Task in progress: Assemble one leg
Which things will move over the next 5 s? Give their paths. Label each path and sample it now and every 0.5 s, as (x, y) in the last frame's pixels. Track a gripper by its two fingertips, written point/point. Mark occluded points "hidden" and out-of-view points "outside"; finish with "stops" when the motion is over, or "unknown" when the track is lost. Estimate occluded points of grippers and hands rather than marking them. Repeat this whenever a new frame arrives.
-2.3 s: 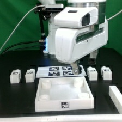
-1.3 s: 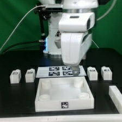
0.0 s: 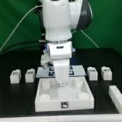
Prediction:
white square tabletop: (64, 95) (69, 97) (74, 99) (78, 100) (82, 101) (86, 102) (89, 103) stops
gripper: (62, 84)/(62, 81) (62, 83)/(62, 83) (63, 84)/(62, 83) (78, 90)/(78, 89) (84, 92)/(83, 91) (84, 93)/(83, 90) (84, 96)/(82, 87) (84, 96)/(82, 87) (87, 81)/(90, 74) (99, 71)/(113, 66) (105, 70)/outside

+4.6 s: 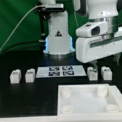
white table leg with tags: (107, 73) (107, 73) (107, 73) (107, 73) (107, 73) (108, 73) (108, 73) (109, 73) (108, 71) (105, 67) (99, 62)
gripper: (99, 71)/(114, 67) (106, 70)/outside (103, 69)/(121, 67) (102, 70)/(119, 69) (102, 71)/(119, 70) (101, 74)/(118, 73) (103, 74)/(115, 73) (106, 74)/(113, 74) (106, 74)/(113, 74) (102, 56)/(110, 55) (102, 53)/(112, 52)

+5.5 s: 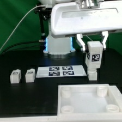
white table leg with tags: (94, 57) (95, 59) (104, 72) (113, 90) (114, 92) (114, 94) stops
gripper: (89, 51)/(100, 50) (88, 50)/(99, 49) (97, 64)/(109, 63) (107, 85)/(118, 83) (108, 89)/(119, 87) (108, 90)/(119, 88) (101, 91)/outside (101, 92)/outside (101, 88)/outside (100, 89)/outside (104, 88)/outside

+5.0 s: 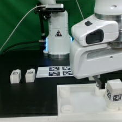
white table leg with tags: (114, 94) (114, 94) (114, 94) (112, 93) (111, 93) (114, 93) stops
gripper: (104, 88)/outside (102, 93)/outside (109, 92)/(120, 89) (105, 88)/(118, 89) (106, 87)/(115, 91) (114, 86)/(118, 91) (110, 84)/outside (108, 85)/outside (102, 90)/outside (108, 89)/outside (106, 90)/(117, 93)

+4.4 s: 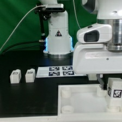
gripper: (105, 89)/outside (107, 90)/(119, 92) (109, 88)/(114, 94) (110, 87)/(118, 95) (104, 87)/outside (101, 89)/outside (109, 89)/(120, 91) (113, 89)/(117, 95) (112, 88)/(119, 97) (111, 86)/(120, 99) (111, 86)/(121, 99)

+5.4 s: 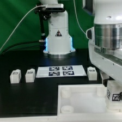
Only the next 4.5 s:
gripper: (111, 86)/(121, 99) (107, 87)/outside (106, 90)/outside (104, 92)/outside (110, 91)/outside (114, 91)/(119, 96) (114, 90)/(121, 98) (107, 90)/outside (100, 92)/outside (104, 92)/(121, 94)

